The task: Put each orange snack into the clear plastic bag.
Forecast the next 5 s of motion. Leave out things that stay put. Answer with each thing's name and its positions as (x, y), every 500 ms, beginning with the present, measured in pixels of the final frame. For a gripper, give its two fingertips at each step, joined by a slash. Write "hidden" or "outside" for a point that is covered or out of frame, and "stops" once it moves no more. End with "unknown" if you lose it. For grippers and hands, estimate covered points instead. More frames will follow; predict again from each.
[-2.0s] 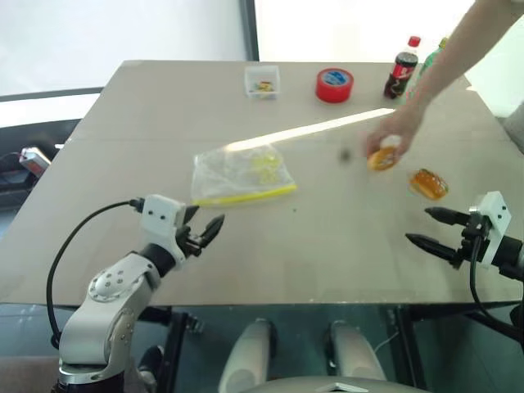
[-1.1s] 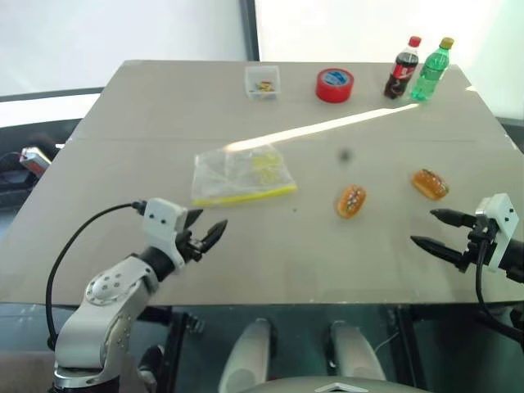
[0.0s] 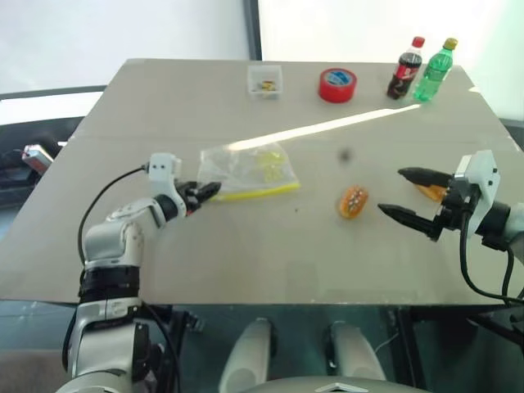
clear plastic bag with yellow zipper: (247, 172) (254, 169) (259, 180) (258, 184) (258, 173) (263, 164) (263, 163) (263, 163) (263, 163) stops
orange seeded bun: (353, 202) (352, 201) (348, 195) (343, 192) (337, 194) stops
orange glazed bun: (431, 186) (431, 186) (429, 185) (424, 183) (423, 182) stops
left gripper: (201, 183)/(221, 183) (216, 190)/(222, 188) (227, 199)/(232, 197) (229, 202)/(234, 200) (203, 152)/(223, 157) (240, 174)/(252, 198) (243, 179)/(251, 196) (243, 182)/(247, 190) (244, 183)/(245, 186) (249, 183)/(250, 186) (253, 182)/(255, 185)
right gripper: (398, 171)/(377, 205) (381, 174)/(362, 210) (333, 174)/(322, 203) (306, 185)/(305, 191) (305, 169)/(305, 173) (305, 162)/(305, 167) (308, 160)/(305, 172) (311, 157)/(305, 178) (310, 160)/(300, 181) (298, 161)/(293, 174) (287, 162)/(286, 167)

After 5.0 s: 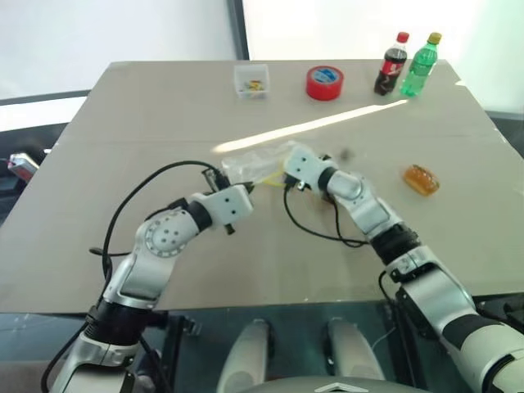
clear plastic bag with yellow zipper: (267, 164) (264, 160) (267, 159) (267, 159) (266, 159) (265, 160) (272, 159) (276, 158) (277, 160) (280, 160) (287, 159)
orange seeded bun: (337, 192) (337, 192) (337, 192) (337, 192) (334, 190) (331, 189) (321, 180) (318, 173) (319, 172) (317, 173) (307, 166)
left gripper: (253, 182)/(255, 185) (252, 174)/(254, 178) (247, 173)/(249, 176) (246, 174)/(248, 177) (246, 175)/(248, 178) (246, 177)/(248, 181) (254, 178)/(255, 181) (257, 179)/(259, 182) (258, 180)/(260, 183) (262, 179)/(264, 183) (274, 179)/(276, 183)
right gripper: (286, 161)/(285, 167) (292, 151)/(295, 156) (323, 159)/(304, 192) (350, 174)/(338, 206) (344, 176)/(336, 201) (336, 181)/(332, 196) (325, 175)/(321, 188) (323, 168)/(319, 182) (324, 167)/(320, 181) (322, 168)/(319, 181) (313, 161)/(308, 173)

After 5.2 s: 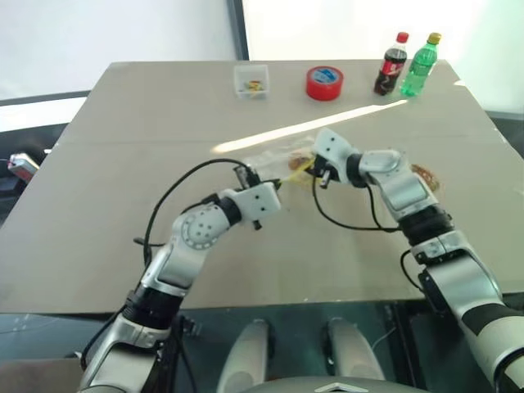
clear plastic bag with yellow zipper: (290, 158) (298, 157) (301, 165) (301, 165) (301, 165) (302, 165) (303, 165) (305, 165) (309, 165) stops
orange seeded bun: (303, 163) (290, 161) (292, 165) (292, 165) (292, 165) (292, 165) (292, 165) (295, 166) stops
orange glazed bun: (421, 180) (423, 181) hidden (423, 181) (424, 181) (403, 168) (359, 166) (337, 169) (334, 168) (332, 172) (330, 172)
left gripper: (279, 179)/(281, 183) (284, 178)/(285, 181) (283, 177)/(285, 180) (282, 178)/(283, 181) (282, 178)/(283, 181) (282, 178)/(284, 181) (285, 178)/(287, 181) (289, 179)/(291, 182) stops
right gripper: (309, 158)/(304, 170) (308, 153)/(301, 172) (366, 156)/(353, 181) (433, 160)/(413, 180) (438, 170)/(419, 185) (411, 166)/(400, 178) (367, 164)/(359, 176) (348, 165)/(340, 179) (349, 161)/(340, 176) (361, 167)/(352, 185) (362, 170)/(356, 182)

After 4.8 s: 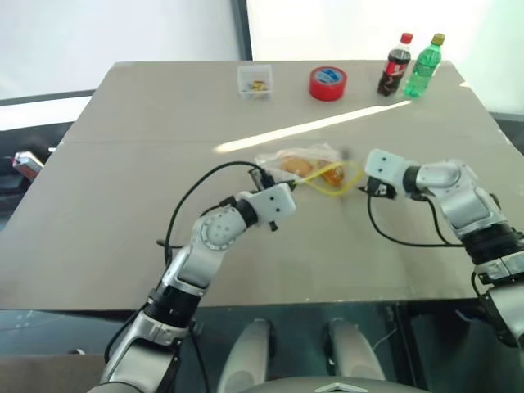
clear plastic bag with yellow zipper: (309, 168) (308, 168) (339, 143) (341, 148) (334, 153) (333, 154) stops
orange seeded bun: (297, 167) (296, 166) (329, 157) (327, 164) (317, 167) stops
orange glazed bun: (331, 173) (330, 171) (362, 147) (359, 158) (349, 165) stops
left gripper: (294, 180)/(296, 183) (292, 180)/(293, 183) (294, 128)/(296, 132) (299, 124)/(300, 128) (302, 132)/(304, 136) (304, 136)/(306, 139) (304, 138)/(305, 141) (302, 138)/(304, 141) stops
right gripper: (366, 170)/(358, 188) (356, 170)/(355, 174) (389, 104)/(387, 108) (367, 109)/(364, 121) (318, 118)/(316, 138) (308, 125)/(307, 147) (310, 129)/(310, 151) (311, 138)/(311, 147) (309, 139)/(310, 142) (312, 137)/(313, 146) (316, 133)/(316, 150)

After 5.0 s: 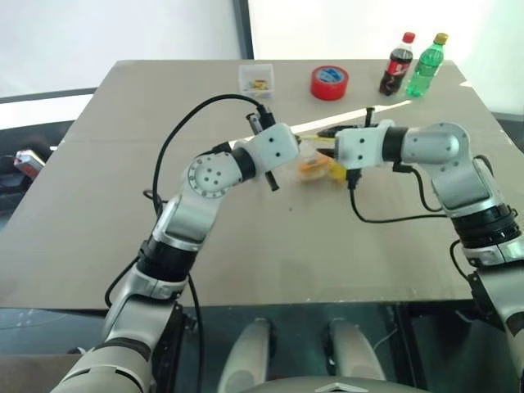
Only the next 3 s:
left gripper: (299, 137)/(300, 140) (299, 137)/(301, 140) (300, 137)/(302, 140) (301, 137)/(303, 140) (302, 136)/(304, 140) (303, 136)/(304, 139) (297, 125)/(299, 129)
right gripper: (316, 133)/(316, 150) (312, 134)/(313, 147) (308, 134)/(309, 143) (306, 134)/(307, 141) (333, 133)/(334, 139) (360, 132)/(361, 137) (373, 122)/(373, 126)

